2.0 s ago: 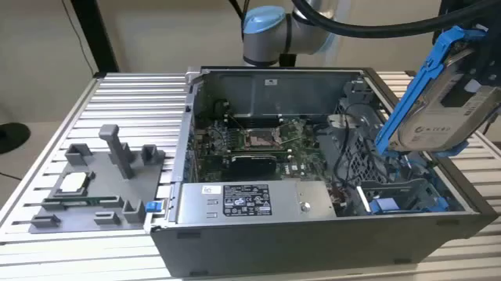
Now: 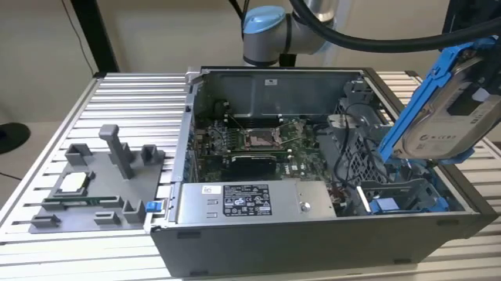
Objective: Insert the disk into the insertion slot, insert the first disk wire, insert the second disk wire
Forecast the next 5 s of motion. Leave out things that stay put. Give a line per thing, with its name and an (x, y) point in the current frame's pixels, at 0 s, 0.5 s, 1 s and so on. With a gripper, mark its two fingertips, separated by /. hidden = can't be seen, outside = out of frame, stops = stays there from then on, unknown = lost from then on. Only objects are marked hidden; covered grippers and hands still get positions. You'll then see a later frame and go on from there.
hard disk in blue caddy: (456, 106) (453, 113) (450, 121) (446, 128) (443, 134) (440, 139) (436, 144) (433, 149) (430, 153) (429, 154) (427, 157)
gripper: (450, 107)/(450, 107) (449, 115)/(449, 115) (444, 122)/(444, 122) (441, 129)/(441, 129) (437, 135)/(437, 135) (434, 140)/(434, 140) (432, 145)/(432, 145) (428, 151)/(428, 151) (425, 153)/(425, 153) (422, 154)/(422, 154) (421, 156)/(421, 156)

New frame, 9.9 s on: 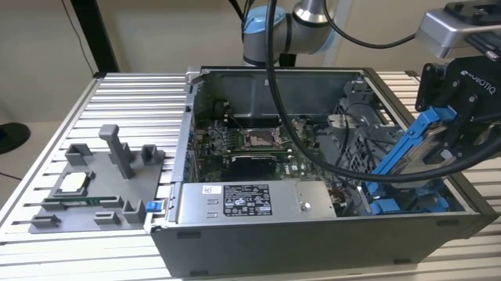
hard disk in blue caddy: (429, 156) (428, 157) (427, 159) (425, 161) (424, 162) (423, 163) (423, 163) (423, 164) (423, 165) (420, 168) (417, 172)
gripper: (426, 155)/(426, 155) (425, 156)/(425, 156) (422, 158)/(422, 158) (421, 158)/(421, 158) (419, 159)/(419, 159) (418, 159)/(418, 159) (418, 159)/(418, 159) (418, 159)/(418, 159) (418, 160)/(418, 160) (415, 164)/(415, 164) (411, 168)/(411, 168)

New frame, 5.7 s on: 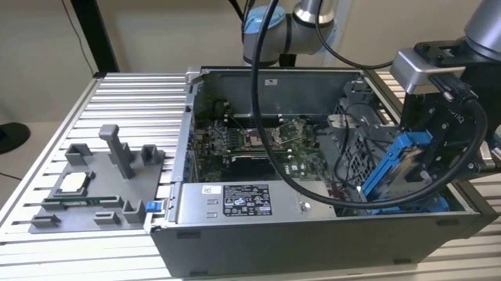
hard disk in blue caddy: (413, 177) (412, 179) (411, 181) (410, 182) (409, 184) (409, 181) (411, 178) (412, 174) (411, 174) (405, 185) (395, 199)
gripper: (409, 171)/(409, 171) (398, 143)/(432, 193) (398, 143)/(432, 193) (398, 143)/(432, 193) (409, 171)/(409, 171) (412, 166)/(412, 166) (409, 164)/(409, 164) (407, 162)/(407, 162) (407, 162)/(407, 162) (406, 163)/(406, 163) (395, 135)/(426, 184)

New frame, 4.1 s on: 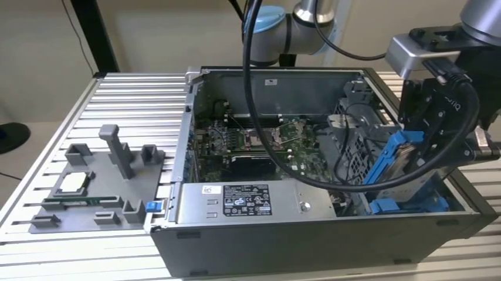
hard disk in blue caddy: (411, 174) (403, 187) (393, 202) (381, 218) stops
gripper: (407, 162)/(407, 162) (405, 164)/(405, 164) (395, 135)/(426, 184) (395, 135)/(426, 184) (397, 131)/(429, 180) (399, 128)/(432, 176) (400, 126)/(433, 175) (402, 126)/(436, 174) stops

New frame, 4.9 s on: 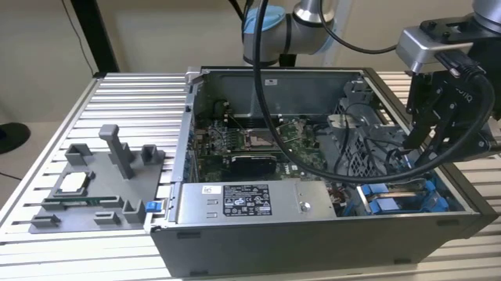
gripper: (405, 126)/(440, 175) (406, 127)/(441, 175) (407, 127)/(441, 175) (407, 127)/(442, 175) (408, 127)/(442, 175) (408, 127)/(442, 175) (407, 127)/(442, 175) (402, 126)/(435, 174) (399, 124)/(432, 171) (396, 124)/(429, 170) (395, 124)/(427, 170)

